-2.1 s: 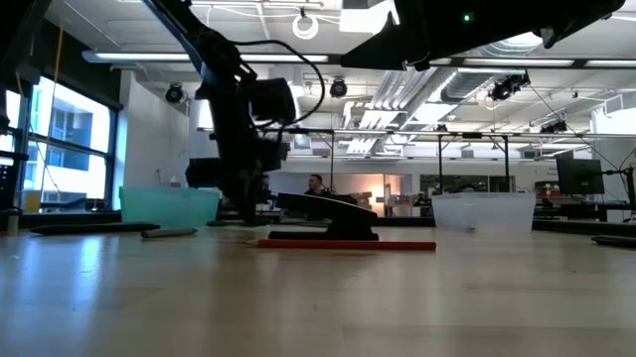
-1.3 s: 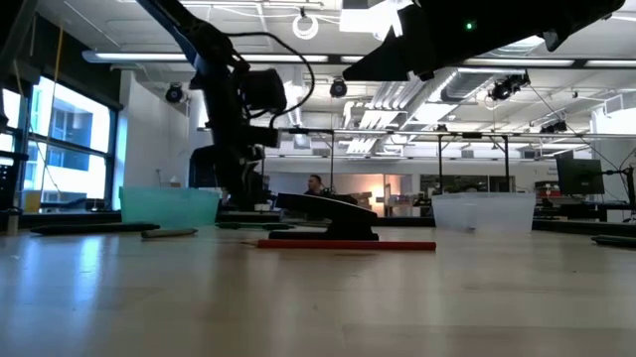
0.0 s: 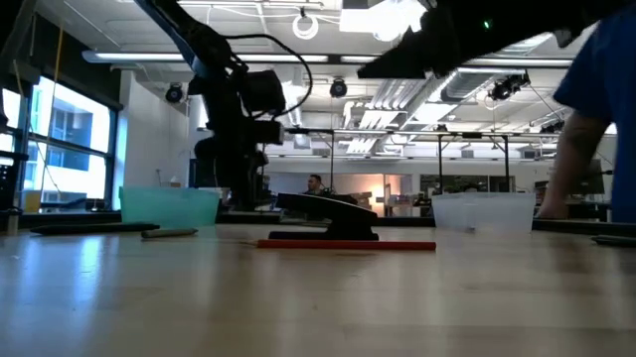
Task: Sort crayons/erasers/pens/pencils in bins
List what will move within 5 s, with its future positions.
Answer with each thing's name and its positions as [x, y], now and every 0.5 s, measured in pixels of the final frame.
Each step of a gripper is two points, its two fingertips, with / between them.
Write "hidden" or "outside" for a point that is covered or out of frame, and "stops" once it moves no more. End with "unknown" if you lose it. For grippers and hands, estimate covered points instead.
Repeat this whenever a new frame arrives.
green pen: [250, 204] [306, 115] [315, 67] [324, 20] [361, 207] [414, 228] [448, 242] [453, 241] [463, 223] [469, 181] hidden
robot's left gripper: [255, 202]/[255, 202] [296, 126]/[296, 126] [309, 45]/[309, 45] [311, 27]/[311, 26] [310, 50]/[310, 50] [298, 57]/[298, 57] [265, 73]/[265, 73] [221, 83]/[221, 83] [220, 85]/[220, 85] [239, 105]/[239, 105] [242, 106]/[242, 106]
robot's right gripper: [359, 75]/[359, 75] [390, 100]/[390, 100] [362, 24]/[362, 34] outside/[323, 11] [312, 16]/[313, 18] [380, 122]/[380, 122] [438, 192]/[451, 196] [421, 240]/[433, 238] [432, 233]/[433, 233] [452, 156]/[453, 155] [463, 187]/[464, 187]

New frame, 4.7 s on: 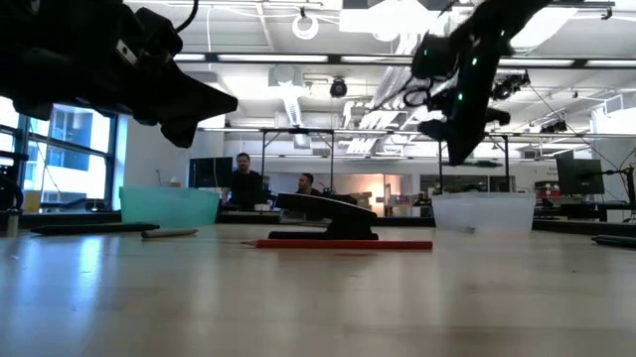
yellow pencil: [326, 224] [326, 224] [326, 224] [326, 224] [326, 224] [326, 224] [326, 224] [327, 225] [329, 226] [328, 211] [311, 144]
robot's left gripper: [242, 106]/[242, 106] [241, 107]/[241, 107] [240, 108]/[240, 108] [238, 116]/[238, 116] [241, 120]/[241, 120] [238, 126]/[238, 126] [238, 128]/[238, 128] [238, 128]/[238, 128] [240, 141]/[240, 141] [236, 134]/[236, 133] [266, 100]/[266, 91]
robot's right gripper: [455, 163]/[456, 163] [466, 202]/[467, 202] [462, 195]/[470, 192] [418, 151]/[419, 151] [371, 146]/[371, 146] [346, 207]/[352, 207] [338, 224]/[350, 223] [349, 234]/[353, 233] [359, 232]/[359, 232] [358, 222]/[358, 222] [335, 154]/[335, 154]

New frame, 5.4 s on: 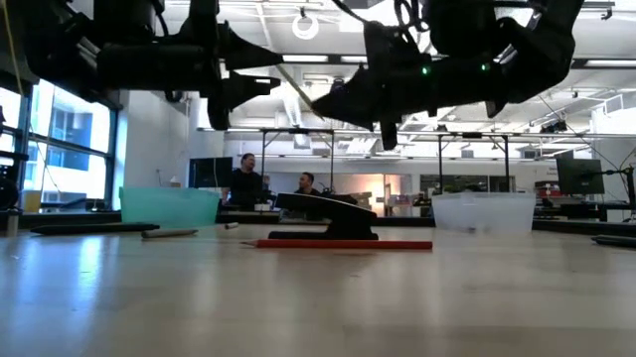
yellow pencil: [297, 90] [290, 71] [282, 65] [250, 107] [219, 149] [200, 175] hidden hidden hidden hidden hidden
small white crayon: [232, 226] [241, 226] [246, 226] [249, 226] stops
robot's left gripper: [281, 80]/[283, 61] [280, 48]/[279, 33] [277, 46]/[277, 45] [238, 91]/[238, 91] [204, 150]/[204, 151] [192, 190]/[193, 190] [189, 194]/[193, 195] [210, 149]/[212, 149] [187, 149]/[187, 149] [141, 185]/[146, 183] [166, 211]/[174, 214]
robot's right gripper: [316, 107]/[316, 107] [308, 89]/[308, 89] [310, 99]/[316, 106] [326, 136]/[334, 139] [329, 137]/[330, 137] [329, 137]/[329, 137] [329, 137]/[329, 137] [330, 133]/[330, 133] [376, 88]/[376, 88] [421, 73]/[421, 73] [433, 55]/[433, 55]

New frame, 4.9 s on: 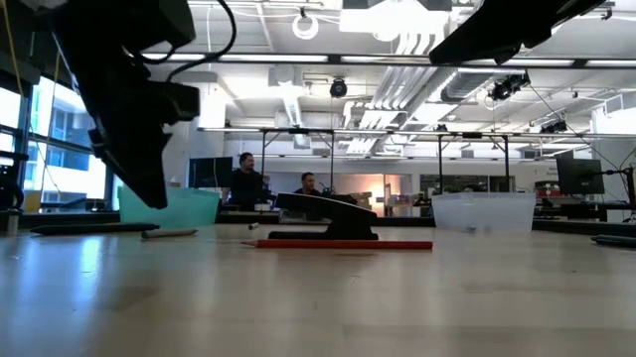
gray crayon: [169, 233] [169, 233] [176, 233] [183, 223] [217, 155] [258, 81] [262, 58] [261, 58] [262, 54] [431, 52] hidden
robot's left gripper: [164, 207]/[172, 208] [167, 237]/[174, 239] [164, 241]/[166, 242] [182, 220]/[182, 220] [218, 163]/[218, 163] [255, 85]/[255, 85] [259, 74]/[259, 74] [258, 74]/[258, 74] [253, 56]/[248, 44] [221, 58]/[210, 42] [226, 100]/[221, 95]
robot's right gripper: [433, 59]/[433, 59] [434, 51]/[434, 51] [433, 50]/[433, 50] [431, 61]/[431, 61] [414, 84]/[414, 84] [334, 86]/[338, 97] [298, 27]/[304, 50] [295, 29]/[295, 31] [296, 24]/[296, 25] [402, 1]/[402, 3] outside

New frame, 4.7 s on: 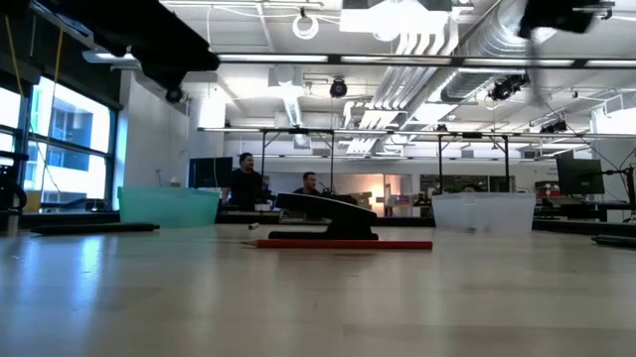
robot's left gripper: [226, 69]/[217, 58] [226, 100]/[223, 98] [222, 91]/[221, 90] [210, 83]/[209, 82] [133, 131]/[133, 131] outside outside outside outside [83, 206]/[79, 212] [104, 220]/[107, 225]
robot's right gripper: [515, 29]/[515, 31] outside outside outside outside [511, 56]/[510, 56] [434, 146]/[433, 146] [412, 234]/[409, 228] [413, 248]/[411, 245] [414, 250]/[410, 244] [410, 249]/[406, 243]

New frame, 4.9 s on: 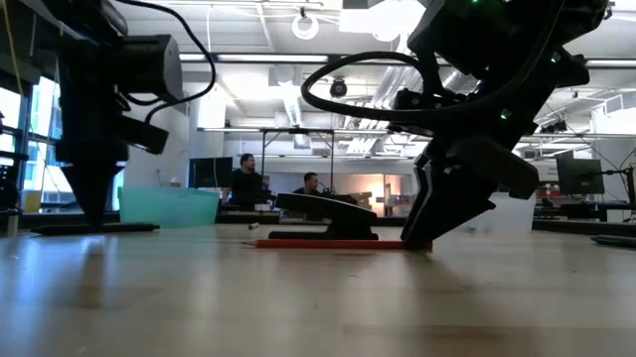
black pen: [94, 229] [95, 229] [108, 223] [130, 213] [220, 100] [272, 6] [328, 3] [332, 4] [377, 54] [421, 103] hidden
robot's left gripper: [102, 221]/[104, 226] [87, 238]/[92, 240] [88, 241]/[88, 241] [120, 220]/[120, 220] [225, 108]/[224, 107] [288, 2]/[288, 0] outside outside [323, 34]/[322, 19] [276, 59]/[274, 51] [275, 60]/[274, 56]
robot's right gripper: [411, 249]/[407, 243] [410, 249]/[406, 243] [407, 225]/[403, 222] [405, 143]/[402, 144] [365, 74]/[365, 85] outside/[346, 17] outside outside outside [419, 93]/[420, 93] [456, 162]/[457, 162]

